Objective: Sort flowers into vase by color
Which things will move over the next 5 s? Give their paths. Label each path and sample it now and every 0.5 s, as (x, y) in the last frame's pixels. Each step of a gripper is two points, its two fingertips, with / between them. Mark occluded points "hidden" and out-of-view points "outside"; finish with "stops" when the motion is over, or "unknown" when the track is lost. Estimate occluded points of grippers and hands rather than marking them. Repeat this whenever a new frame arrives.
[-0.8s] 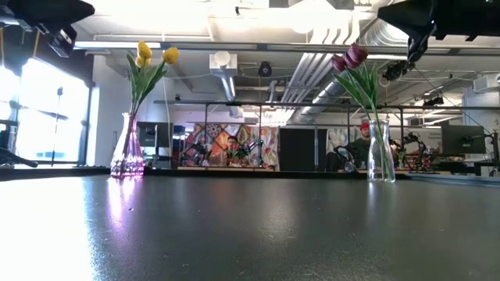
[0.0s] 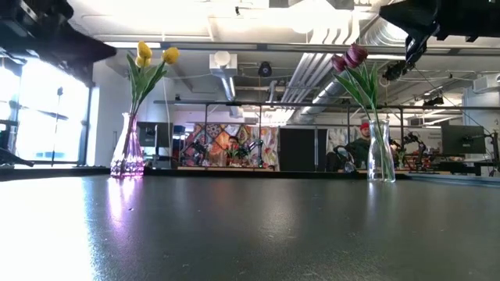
left gripper: (116, 52)/(91, 86) (120, 59)/(90, 88) (129, 73)/(96, 105) (129, 71)/(97, 105) (129, 70)/(98, 105) (130, 68)/(100, 104) stops
right gripper: (380, 12)/(409, 63) (377, 36)/(409, 85) (375, 62)/(414, 96) (380, 60)/(416, 96) (384, 58)/(418, 97) (389, 56)/(419, 98) (391, 55)/(419, 101) (392, 61)/(420, 107) (393, 67)/(422, 112) stops

